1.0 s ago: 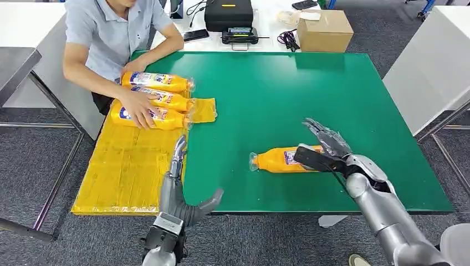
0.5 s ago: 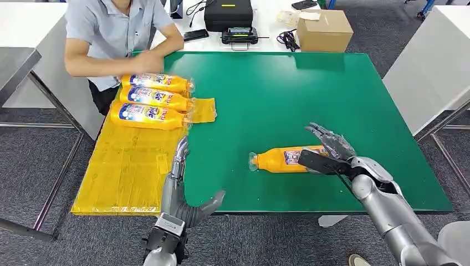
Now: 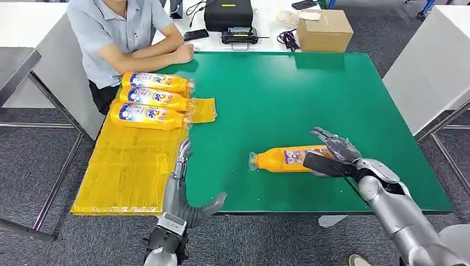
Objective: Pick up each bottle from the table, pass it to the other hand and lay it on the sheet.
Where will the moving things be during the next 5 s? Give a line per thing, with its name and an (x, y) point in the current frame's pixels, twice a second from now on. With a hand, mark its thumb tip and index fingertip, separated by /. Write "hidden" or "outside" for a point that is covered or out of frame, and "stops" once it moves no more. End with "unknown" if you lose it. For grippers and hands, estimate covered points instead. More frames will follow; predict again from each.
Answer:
orange detergent bottle: (292, 159) (295, 159) (298, 161) (297, 164) (295, 164) (291, 162) (287, 161) (284, 160) (272, 155) (254, 147) (241, 145)
left robot hand: (225, 193)/(189, 139) (236, 197)/(203, 140) (238, 198)/(207, 140) (239, 199)/(210, 142) (241, 201)/(211, 142) (241, 200)/(211, 141) (239, 197)/(206, 141) (234, 194)/(199, 140) (230, 191)/(198, 142) (226, 188)/(201, 145) (225, 185)/(205, 144)
right robot hand: (311, 172)/(311, 131) (323, 184)/(317, 145) (328, 186)/(321, 147) (325, 183)/(318, 145) (320, 185)/(314, 147) (312, 181)/(309, 150) (307, 182)/(305, 151) (303, 182)/(303, 152) (290, 180)/(292, 148) (270, 175)/(274, 140) (256, 176)/(261, 139)

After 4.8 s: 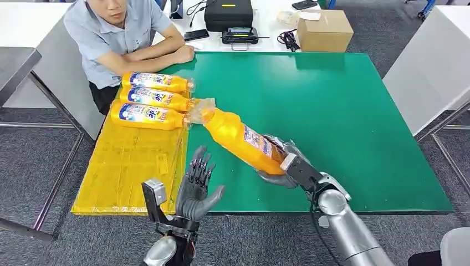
orange detergent bottle: (243, 142) (237, 151) (231, 159) (224, 166) (224, 167) (225, 169) (220, 171) (197, 165) (166, 156) (158, 157) (153, 158)
left robot hand: (223, 187)/(203, 147) (227, 181)/(207, 140) (231, 176)/(211, 133) (234, 173)/(215, 129) (233, 175)/(219, 130) (235, 179)/(228, 143) (231, 187)/(224, 146) (213, 185)/(207, 143) (188, 173)/(187, 138) (180, 171)/(180, 140) (175, 169)/(176, 141)
right robot hand: (258, 173)/(264, 136) (253, 182)/(257, 144) (247, 191)/(250, 153) (243, 199)/(243, 159) (242, 200)/(241, 161) (242, 204)/(240, 162) (245, 201)/(243, 155) (253, 194)/(255, 148) (261, 190)/(268, 147) (261, 194)/(269, 151) (261, 196)/(269, 154)
second person's hand: outside outside outside outside outside outside outside outside (463, 149)/(460, 122) (454, 153)/(446, 132) (449, 155)/(438, 138)

